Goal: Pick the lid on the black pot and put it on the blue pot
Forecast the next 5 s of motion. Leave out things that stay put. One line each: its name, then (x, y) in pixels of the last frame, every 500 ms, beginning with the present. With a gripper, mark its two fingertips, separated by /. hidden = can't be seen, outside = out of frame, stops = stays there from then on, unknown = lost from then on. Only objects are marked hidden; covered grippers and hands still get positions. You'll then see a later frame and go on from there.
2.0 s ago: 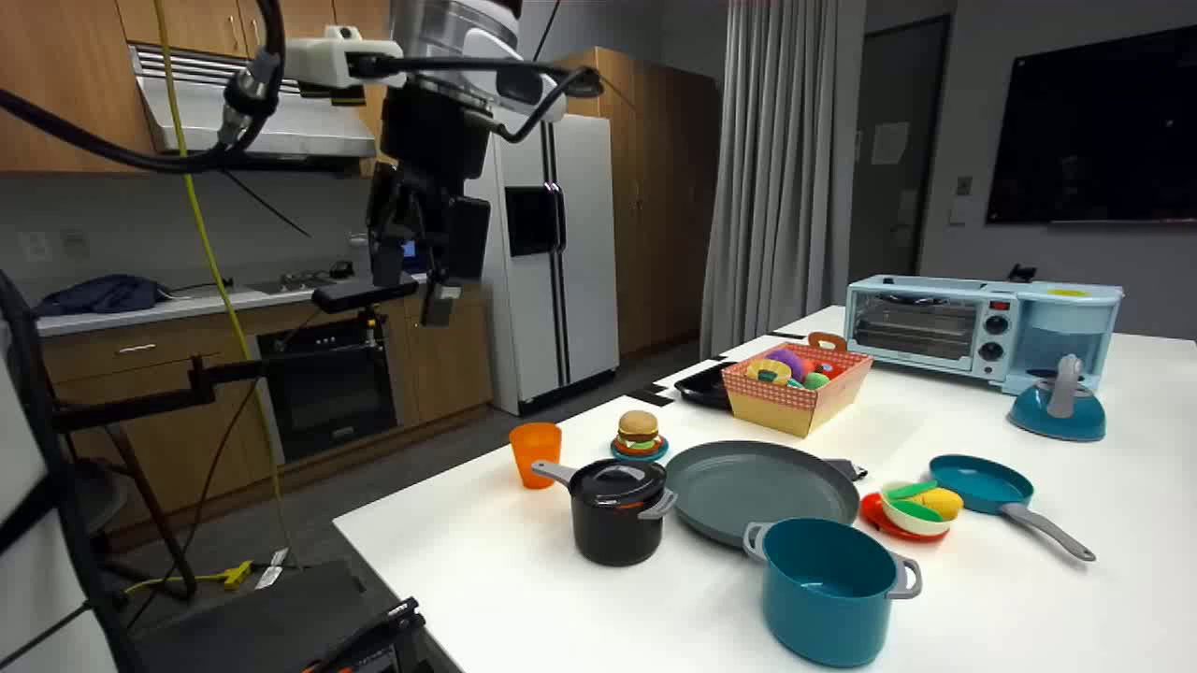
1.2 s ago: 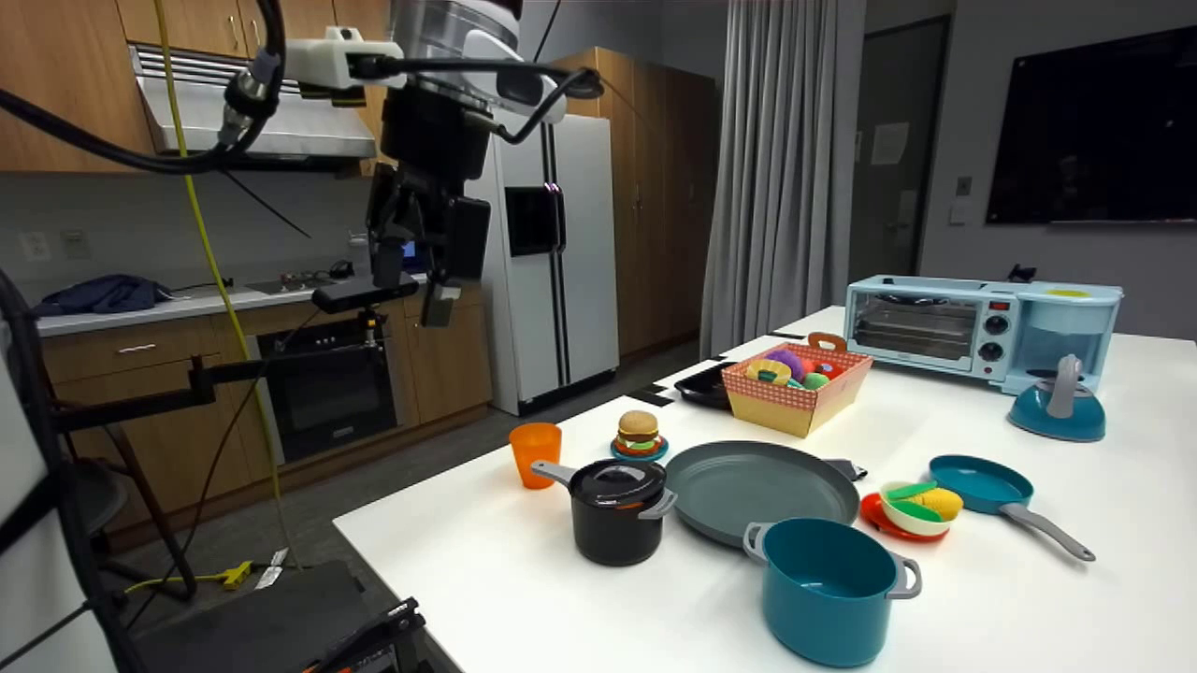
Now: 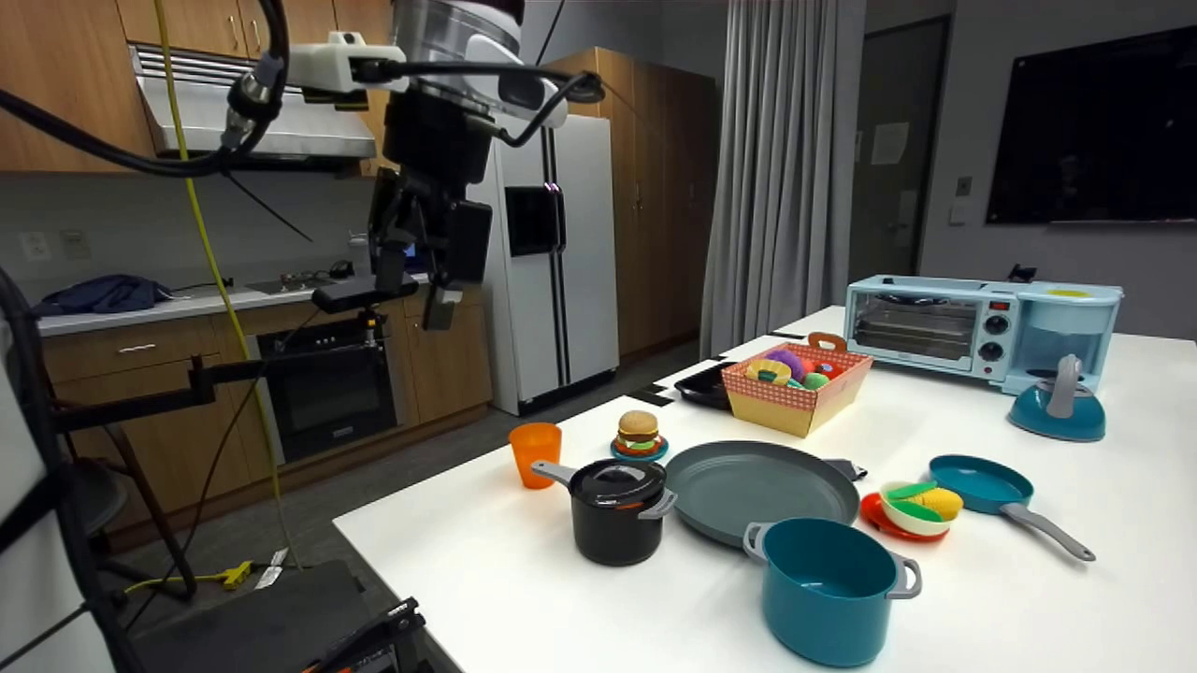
gripper: (436, 328)/(392, 293) (486, 349)/(438, 321) (548, 378)/(494, 355) (607, 386)/(555, 363) (656, 413)/(613, 386) (675, 457)/(646, 421) (675, 454)/(653, 422) (635, 435)/(624, 404) (630, 419)/(619, 388) (617, 443)/(616, 408) (603, 446)/(609, 410)

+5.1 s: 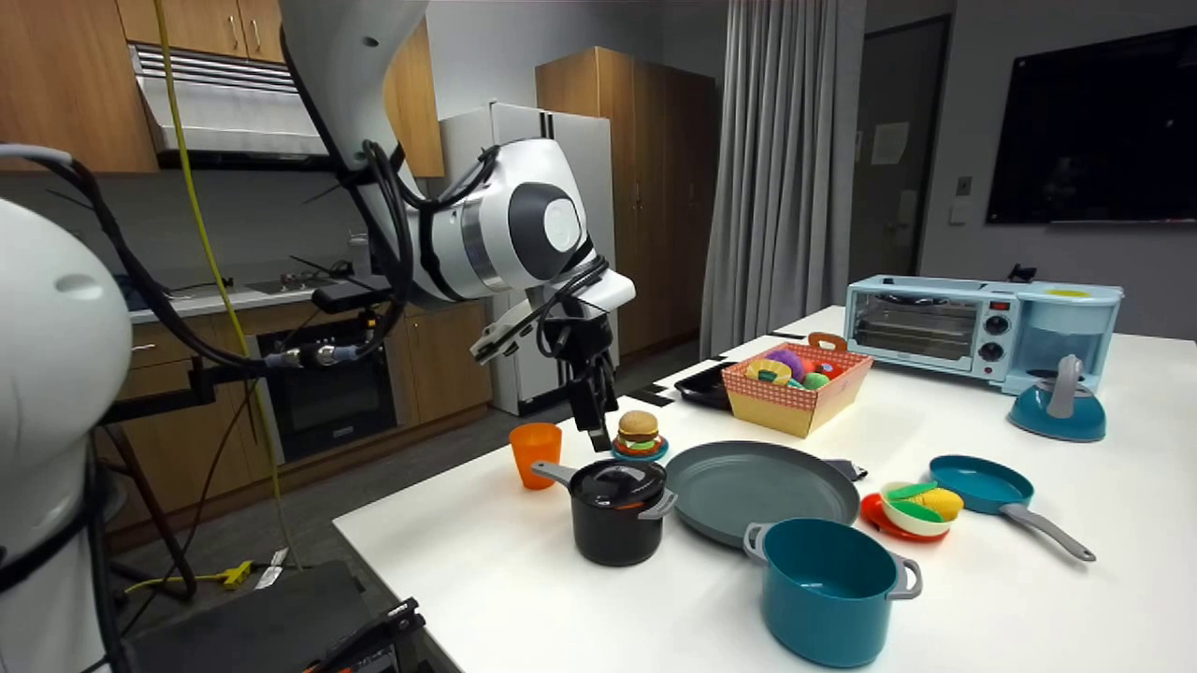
glass lid with gray handle: (617, 482) (617, 482) (617, 482) (617, 482) (632, 481) (638, 484) (664, 452) (700, 400) (736, 349) (763, 385) (784, 432)
gripper: (604, 446)/(611, 410) (609, 461)/(621, 421) (618, 474)/(633, 432) (622, 482)/(635, 441) (648, 486)/(654, 461) (660, 479)/(662, 471) (662, 467)/(664, 459) (680, 402)/(682, 394) (763, 334)/(764, 325) (798, 377)/(799, 367) (816, 432)/(817, 422)

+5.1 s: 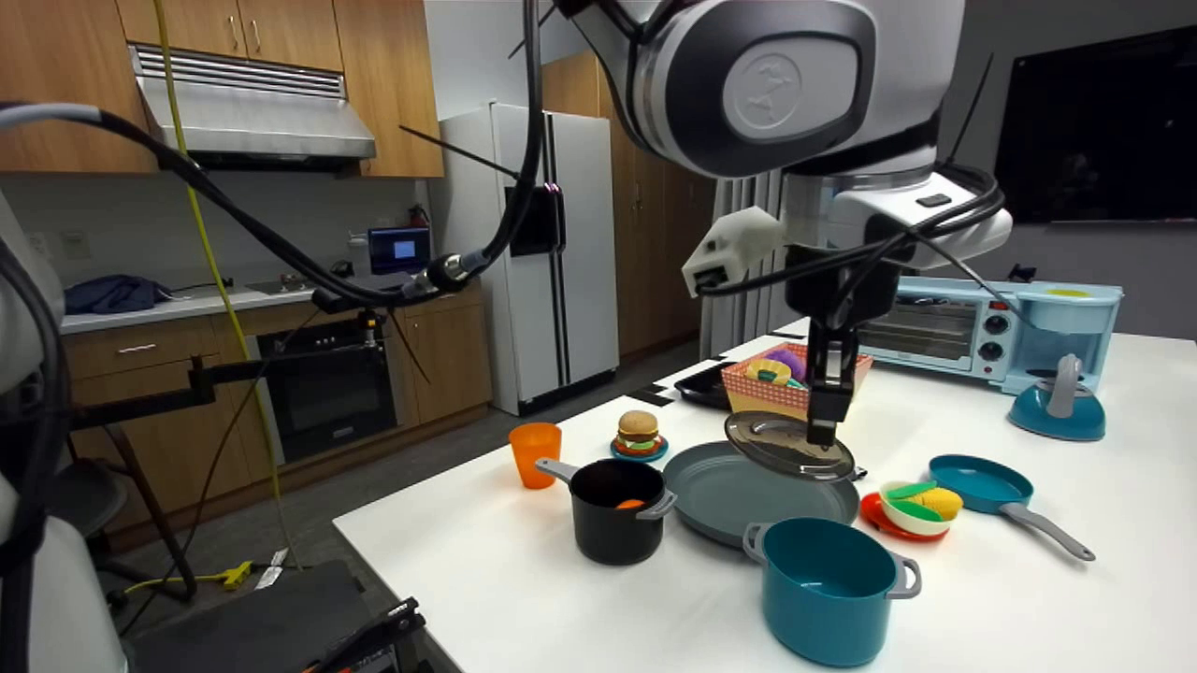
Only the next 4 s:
glass lid with gray handle: (789, 445) (803, 486) (817, 526) (827, 553) stops
gripper: (821, 444)/(821, 434) (837, 481)/(837, 470) (857, 515)/(856, 504) (878, 529)/(877, 518) (807, 530)/(800, 493) (719, 510)/(705, 463) (640, 490)/(618, 458) (598, 463)/(562, 442) (592, 460)/(553, 441)

